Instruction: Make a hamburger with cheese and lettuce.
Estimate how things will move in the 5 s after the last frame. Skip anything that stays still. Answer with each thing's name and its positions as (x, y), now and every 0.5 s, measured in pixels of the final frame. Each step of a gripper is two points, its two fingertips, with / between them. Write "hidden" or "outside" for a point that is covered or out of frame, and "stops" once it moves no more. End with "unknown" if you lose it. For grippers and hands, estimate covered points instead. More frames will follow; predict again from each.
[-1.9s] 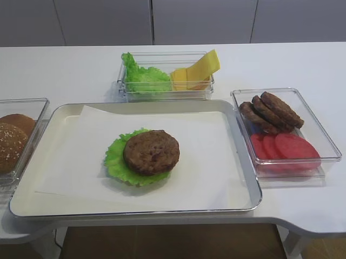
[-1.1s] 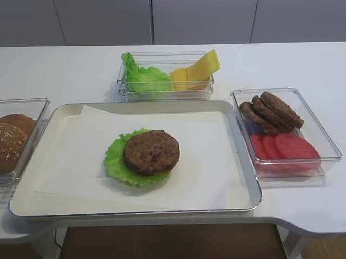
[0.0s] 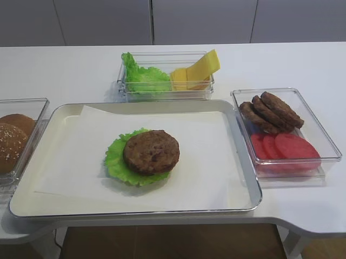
robot's right gripper: outside outside (342, 90)/outside (264, 31)/(287, 38) (218, 35)/(236, 40) (211, 51)/(227, 55) (206, 58)/(221, 62) (205, 56)/(221, 60) (208, 56)/(218, 60) (208, 57)/(218, 59) (208, 62)/(218, 64)

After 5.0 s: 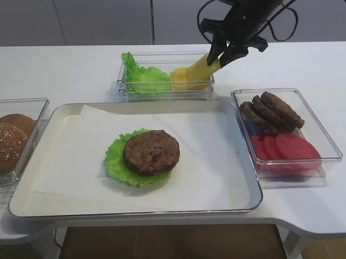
yellow cheese slice: (202, 71) (202, 71) (202, 70) (201, 66) (201, 64) (203, 57) (205, 47) (207, 38) (207, 31) (208, 24) (209, 24)
robot's right gripper: (208, 62)/(218, 64) (209, 62)/(215, 64) (208, 62)/(210, 62) (205, 51)/(206, 52) (205, 50)/(207, 50) (206, 44)/(207, 44) (206, 37)/(208, 38) (207, 22)/(208, 22) (207, 12)/(209, 13) (206, 4)/(208, 5) outside

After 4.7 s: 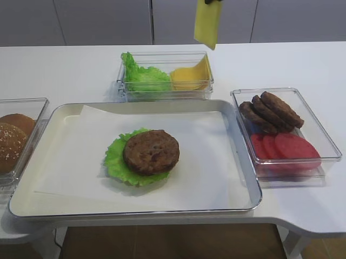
yellow cheese slice: (208, 21) (211, 26) (214, 31) (217, 36) (182, 57) (152, 80) (144, 106) (136, 131) (137, 141) (142, 143) (145, 143)
robot's right gripper: outside outside outside (210, 1)/(212, 2) (171, 25)/(174, 26) (136, 45)/(138, 45) (116, 85)/(119, 86) (119, 105)/(122, 105) (121, 116)/(123, 116) (127, 120)/(129, 120) (132, 120)/(134, 120)

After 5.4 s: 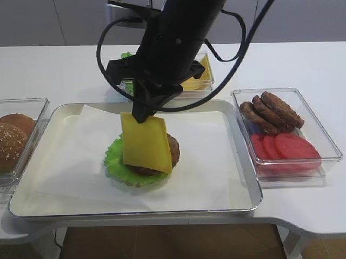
yellow cheese slice: (146, 142) (148, 138) (151, 139) (152, 141) (158, 146) stops
robot's right gripper: (135, 120)/(137, 119) (138, 114)/(140, 114) (145, 116)/(147, 115) (145, 116)/(148, 115) (144, 116)/(149, 115) (148, 98)/(163, 93) (186, 69)/(202, 63) (246, 60)/(267, 53) (315, 59)/outside outside/(337, 31) outside

